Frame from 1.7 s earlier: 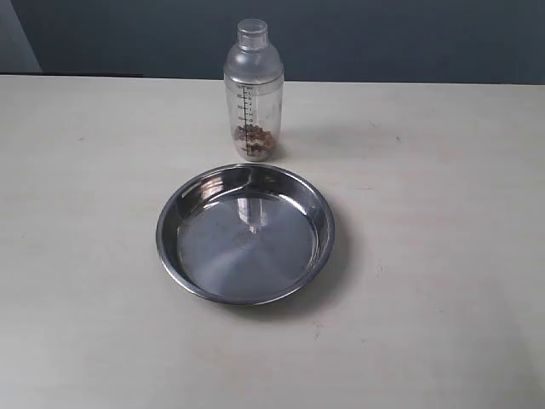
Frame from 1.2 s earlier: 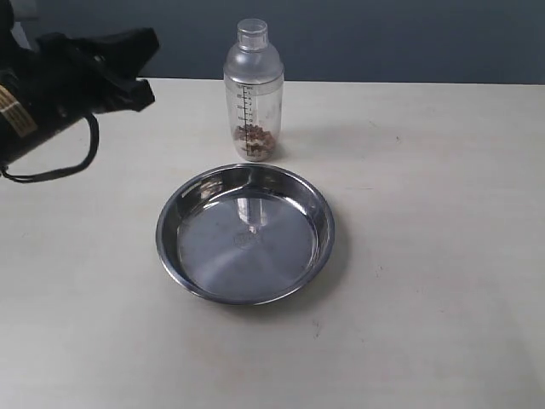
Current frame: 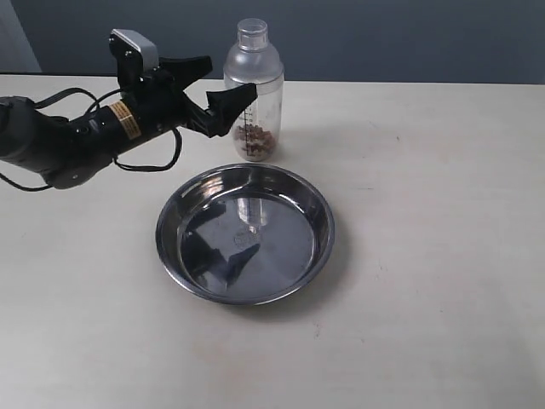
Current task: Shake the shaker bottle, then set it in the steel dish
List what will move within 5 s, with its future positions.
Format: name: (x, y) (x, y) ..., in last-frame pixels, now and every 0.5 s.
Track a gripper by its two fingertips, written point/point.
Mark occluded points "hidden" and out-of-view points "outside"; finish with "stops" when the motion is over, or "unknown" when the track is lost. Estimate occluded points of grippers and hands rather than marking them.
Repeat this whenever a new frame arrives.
clear plastic shaker bottle: (254, 93) (257, 92) (259, 91) (264, 94) (250, 38) (233, 19) (223, 79) (218, 110) (228, 74) (234, 119) (224, 108)
robot's left gripper: (218, 61)/(259, 88) (235, 71)/(271, 96) (273, 84)/(308, 109) (275, 86)/(305, 108) (275, 12)/(310, 33) (269, 92)/(305, 113) (235, 94)/(286, 122) (213, 18)/(277, 43) (237, 152)/(288, 175) (247, 46)/(306, 85) (228, 71)/(288, 102)

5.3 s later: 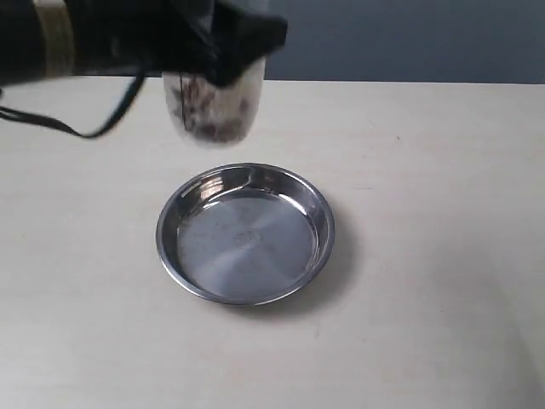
clear plastic shaker bottle: (220, 26) (229, 111) (248, 111) (209, 32) (166, 88) (219, 117) (225, 22) (229, 34) (245, 94) (236, 105) (227, 117)
robot's left gripper: (228, 13)/(295, 45) (234, 114)/(290, 147) (257, 88)/(313, 121) (246, 138)/(300, 172) (161, 101)/(225, 118) (228, 136)/(286, 168) (225, 54)/(292, 81) (231, 154)/(288, 189) (243, 34)/(314, 64) (238, 49)/(307, 82) (210, 128)/(271, 165)

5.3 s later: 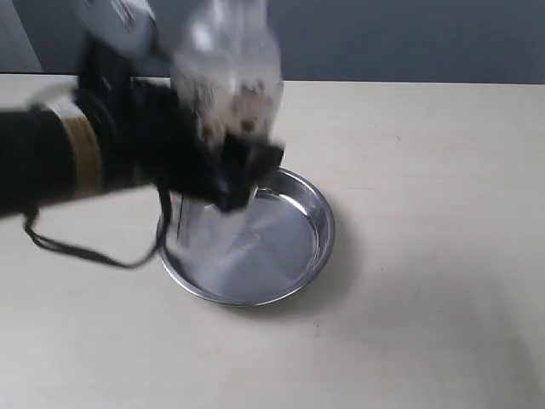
clear plastic shaker bottle: (221, 124) (235, 113) (245, 106) (243, 59) (242, 87) (239, 162) (246, 104) (253, 47) (247, 116) (245, 175) (248, 139)
robot's left gripper: (220, 130)/(280, 169) (245, 43)/(315, 81) (235, 124)/(295, 159) (249, 13)/(322, 50) (261, 90)/(325, 126) (233, 145)/(291, 180) (252, 76)/(318, 115) (259, 59)/(327, 103) (241, 166)/(298, 203) (264, 58)/(332, 104) (281, 56)/(351, 101)

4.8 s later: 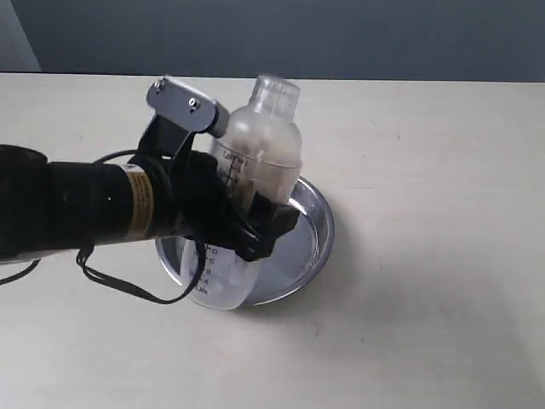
clear plastic shaker bottle: (246, 194) (251, 57) (256, 92) (261, 139) (259, 97) (236, 188) (241, 139) (246, 91) (247, 53) (237, 19) (241, 66)
robot's left gripper: (246, 178)/(303, 214) (252, 99)/(315, 142) (264, 57)/(336, 94) (275, 40)/(346, 84) (248, 163)/(305, 203) (235, 112)/(297, 159) (241, 115)/(304, 158) outside/(328, 13) (246, 123)/(306, 163) (246, 91)/(309, 134) (253, 42)/(323, 80)

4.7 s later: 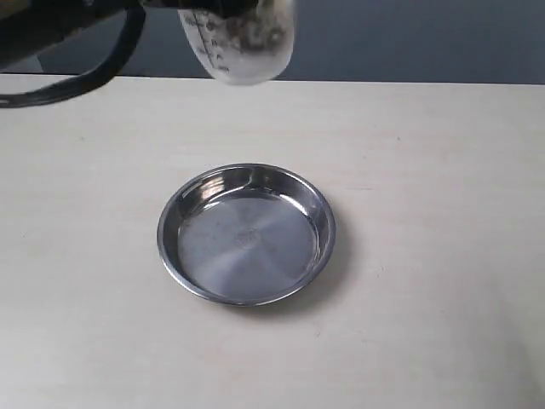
clear plastic shaker bottle: (232, 0) (248, 109) (269, 156) (294, 123) (291, 147) (258, 168) (255, 175) stops
robot's left gripper: outside (248, 187)/(301, 221) (271, 92)/(333, 125) (295, 117)/(348, 161) (280, 125)/(329, 162) (250, 157)/(294, 186) (254, 158)/(296, 190) (257, 164)/(306, 207) (252, 132)/(306, 176) (238, 68)/(297, 114) (122, 69)/(123, 70)

